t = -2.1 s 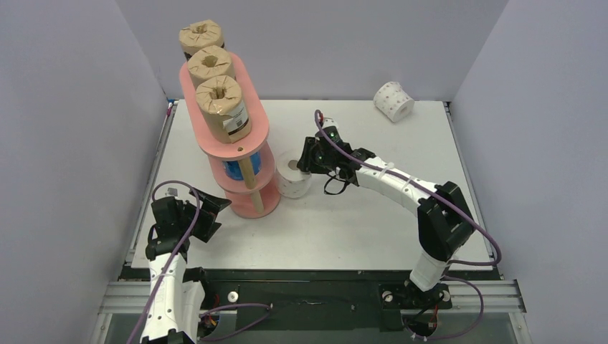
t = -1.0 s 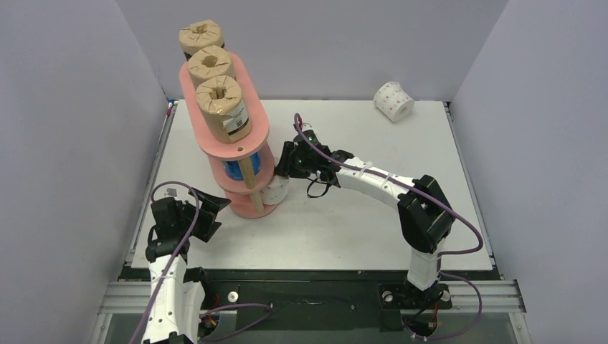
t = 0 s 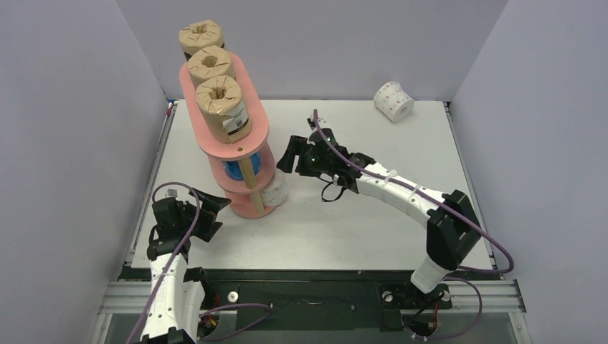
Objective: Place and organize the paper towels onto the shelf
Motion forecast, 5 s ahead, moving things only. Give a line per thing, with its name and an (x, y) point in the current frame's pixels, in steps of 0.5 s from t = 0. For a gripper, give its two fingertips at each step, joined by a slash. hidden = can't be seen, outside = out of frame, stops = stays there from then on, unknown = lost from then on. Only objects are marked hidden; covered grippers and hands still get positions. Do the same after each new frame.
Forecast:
white dotted paper roll: (271, 185) (271, 185) (271, 185) (268, 185) (264, 185) (261, 184) (261, 184) (257, 181) hidden hidden hidden
robot's left gripper: (220, 222)/(229, 199) (222, 215)/(227, 195) (222, 200)/(223, 194) (222, 199)/(223, 194) (222, 197)/(223, 194) (222, 192)/(222, 189) (234, 190)/(234, 189) (237, 190)/(237, 188) (235, 185)/(235, 183) (234, 179)/(234, 177) (232, 174)/(232, 174)
robot's right gripper: (279, 165)/(296, 167) (304, 164)/(308, 166) (290, 171)/(294, 172) (275, 169)/(279, 170) (265, 165)/(269, 167) (282, 159)/(286, 161) (279, 178)/(282, 179) (272, 183)/(275, 184) (266, 174)/(269, 175) (262, 165)/(265, 167) (260, 160)/(263, 162)

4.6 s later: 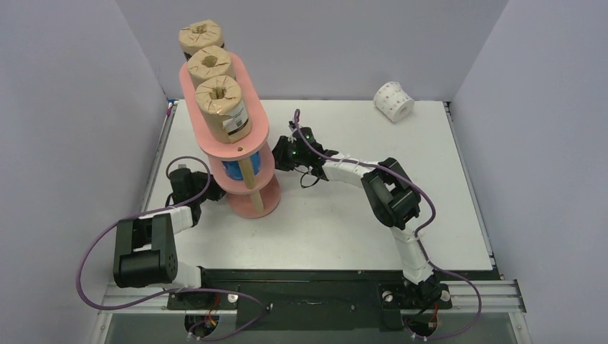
robot's left gripper: (233, 177)/(233, 176) (232, 174)/(232, 173) (232, 172)/(232, 171) (229, 171)/(229, 170) (223, 180)/(223, 174) (222, 186)/(223, 184) (227, 180)/(227, 179) (232, 178)/(232, 177) (234, 175)/(234, 175) (209, 181)/(210, 170) (202, 209)/(208, 185)
robot's right gripper: (262, 164)/(265, 165) (259, 159)/(263, 161) (259, 157)/(262, 158) (259, 160)/(268, 165) (267, 166)/(278, 172) (283, 179)/(288, 181) (298, 193)/(302, 194) (305, 195)/(309, 196) (309, 195)/(313, 196) (327, 182)/(332, 183) (368, 140)/(383, 152)

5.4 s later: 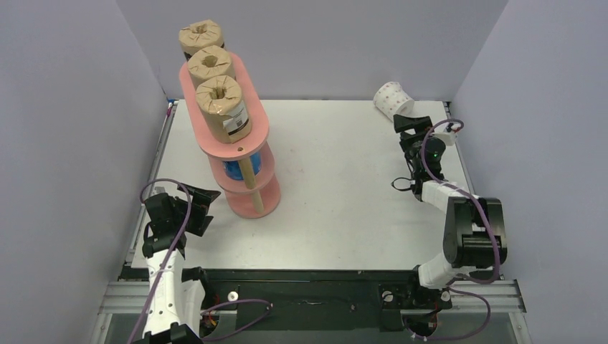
white dotted paper roll: (393, 102) (393, 102) (393, 102) (393, 102) (393, 102) (393, 102) (393, 102) (390, 104) (367, 111) (336, 146) (330, 181)
robot's left gripper: (211, 215)/(218, 192) (214, 218)/(221, 195) (214, 217)/(221, 194) (214, 217)/(221, 194) (213, 217)/(221, 194) (213, 218)/(221, 194) (214, 218)/(221, 195) (213, 217)/(221, 193) (218, 215)/(225, 192) (223, 218)/(230, 195) (222, 219)/(228, 196)
robot's right gripper: (397, 116)/(404, 132) (414, 92)/(417, 109) (410, 96)/(412, 113) (409, 97)/(410, 113) (401, 98)/(404, 114) (398, 100)/(400, 114) (398, 100)/(399, 109) (398, 105)/(399, 111) (376, 104)/(379, 109) (340, 151)/(349, 152) (325, 195)/(333, 190)

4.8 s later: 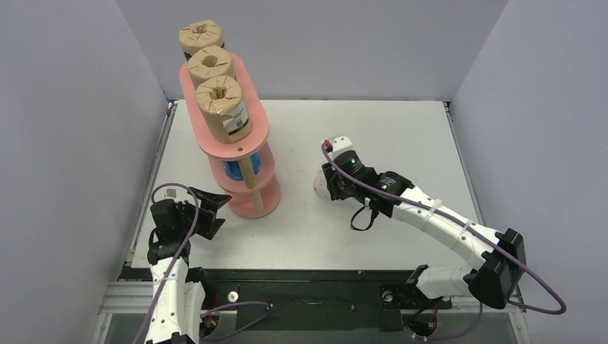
white dotted paper roll: (330, 181) hidden (323, 200) (323, 200) (323, 200) (320, 197) (315, 193) (310, 189) (300, 184) (290, 182) (281, 181)
robot's right gripper: (330, 186)/(339, 182) (316, 205)/(324, 199) (310, 203)/(329, 190) (351, 169)/(379, 175) (332, 185)/(353, 189) (327, 194)/(343, 196) (329, 193)/(338, 194) (321, 182)/(330, 182) (307, 173)/(316, 174) (295, 168)/(304, 169) (285, 169)/(293, 170)

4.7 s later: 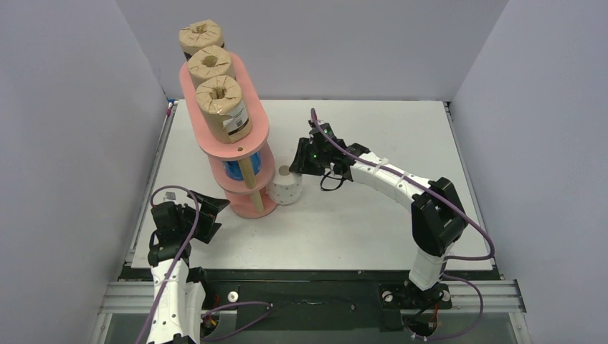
white dotted paper roll: (285, 181) (277, 181) (271, 184) (271, 185) (271, 185) (271, 185) (271, 185) (271, 185) (270, 185) (268, 185) (265, 185)
robot's left gripper: (219, 223)/(227, 201) (220, 223)/(228, 201) (220, 224)/(228, 202) (220, 224)/(228, 202) (220, 224)/(228, 202) (220, 225)/(228, 202) (220, 214)/(225, 198) (222, 206)/(223, 201) stops
robot's right gripper: (291, 170)/(299, 171) (282, 168)/(290, 169) (276, 171)/(284, 172) (273, 170)/(285, 172) (277, 170)/(292, 173) (313, 170)/(326, 172) (320, 174)/(324, 176) (296, 176)/(299, 177) (287, 174)/(289, 175) (281, 175)/(284, 175) (277, 172)/(279, 173)

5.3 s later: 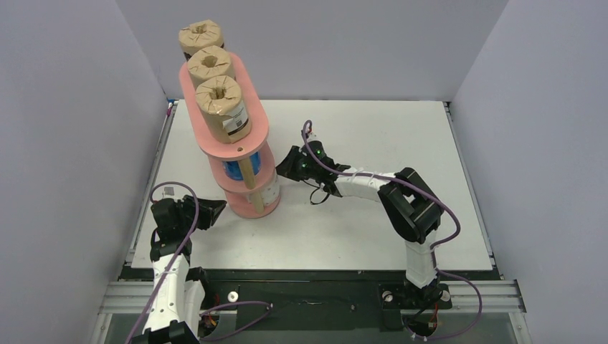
white dotted paper roll: (263, 185) (260, 185) (258, 185) (258, 185) (258, 185) (257, 185) (256, 185) stops
robot's left gripper: (223, 204)/(224, 201) (223, 203)/(224, 200) (223, 203)/(224, 200) (219, 194)/(220, 191) (215, 174)/(215, 173) (227, 165)/(227, 165) (226, 164)/(226, 164) (226, 165)/(226, 165) (224, 165)/(224, 164) (214, 162)/(214, 161) (209, 168)/(209, 167)

